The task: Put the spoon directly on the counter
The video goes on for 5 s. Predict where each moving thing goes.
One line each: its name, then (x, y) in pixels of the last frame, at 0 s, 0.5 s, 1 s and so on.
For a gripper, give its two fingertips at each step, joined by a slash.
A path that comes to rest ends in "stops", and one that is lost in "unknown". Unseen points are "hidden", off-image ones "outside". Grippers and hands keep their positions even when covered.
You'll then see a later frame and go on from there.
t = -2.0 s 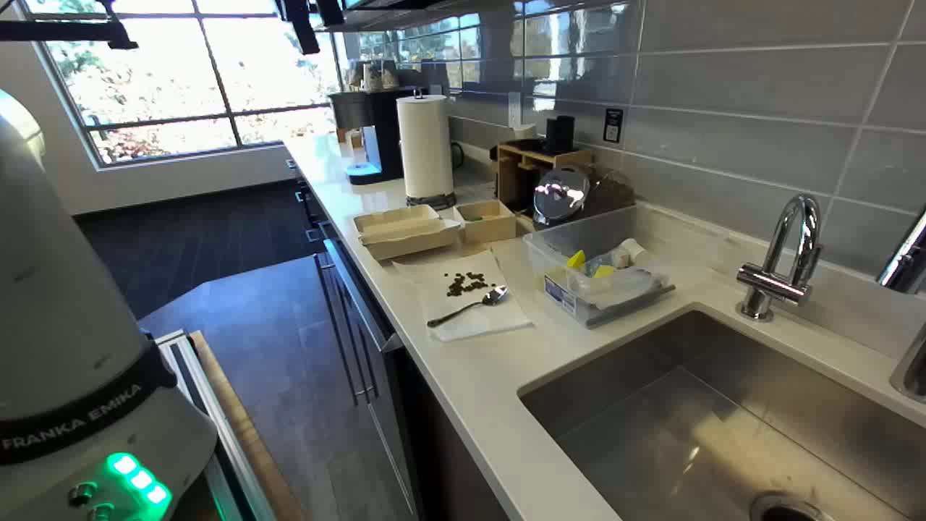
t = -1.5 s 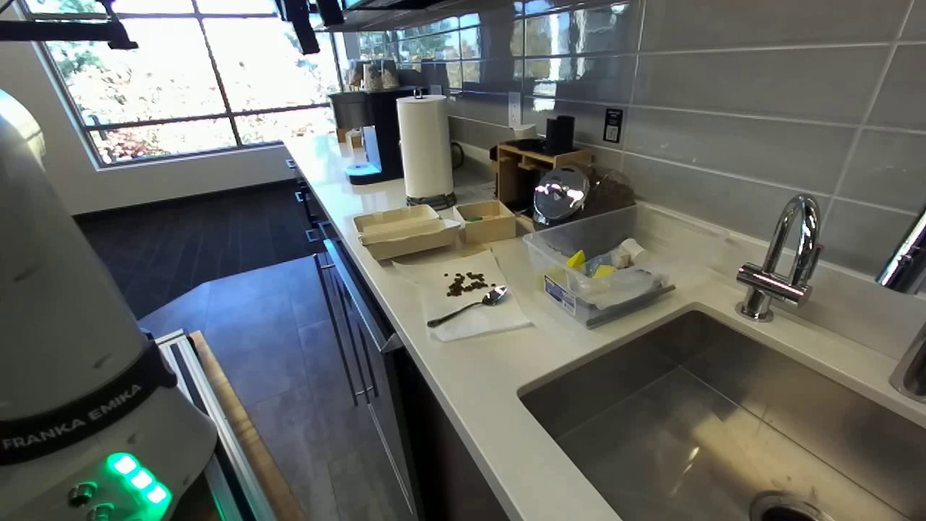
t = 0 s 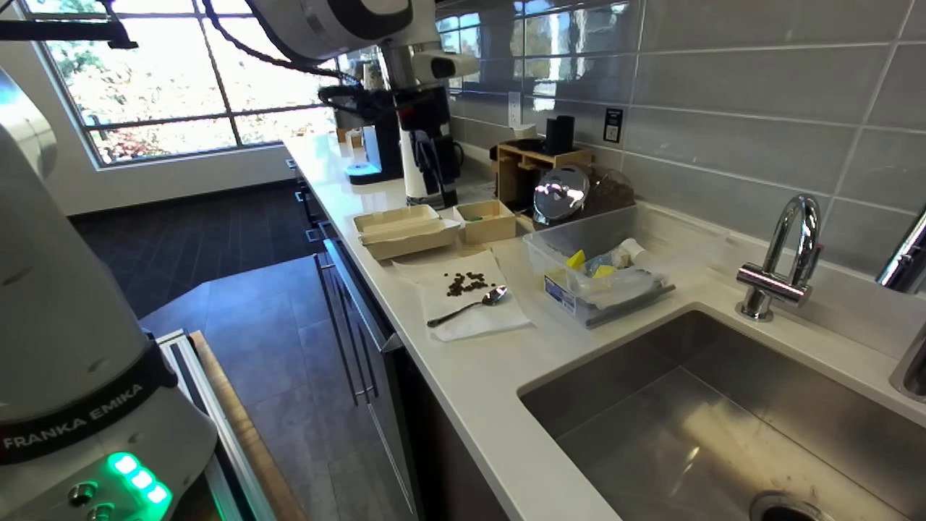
metal spoon: (470, 305) (470, 305) (470, 305) (470, 305) (470, 305) (470, 305) (470, 305) (470, 304) (471, 292) (466, 265) (469, 232)
gripper: (452, 203)/(434, 193) (465, 251)/(450, 236) (466, 247)/(451, 233) (468, 284)/(452, 265) (470, 303)/(458, 287) (473, 309)/(466, 300) (474, 310)/(468, 303) (472, 306)/(470, 304) (474, 300)/(472, 298) (464, 268)/(461, 267) (472, 231)/(469, 231)

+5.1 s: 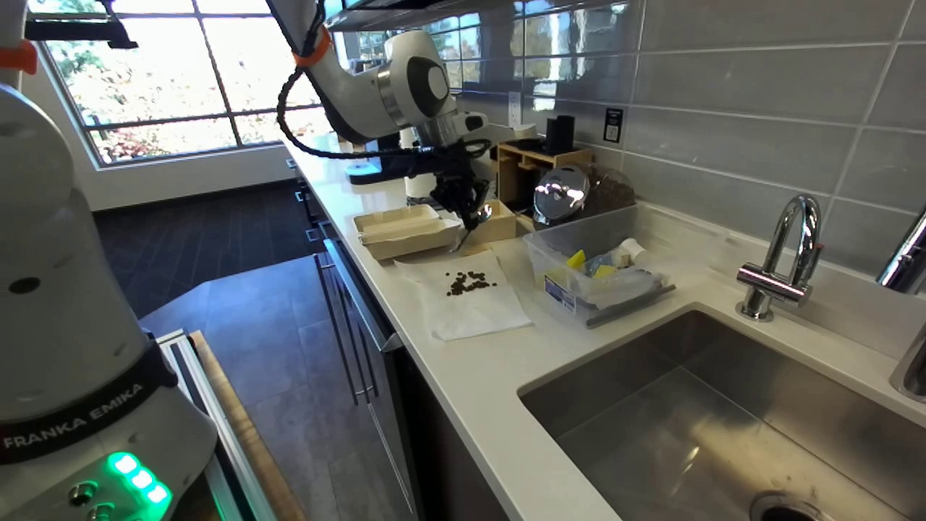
metal spoon: (470, 227) (480, 228) (496, 233) (506, 234) (514, 242) (518, 251) stops
gripper: (474, 228)/(471, 228) (482, 228)/(479, 228) (500, 237)/(496, 237) (512, 234)/(509, 235) (520, 245)/(517, 246) (522, 251)/(520, 253) (526, 244)/(508, 252) (526, 227)/(491, 236) (522, 216)/(483, 219) (494, 208)/(456, 206) (455, 188)/(423, 181)

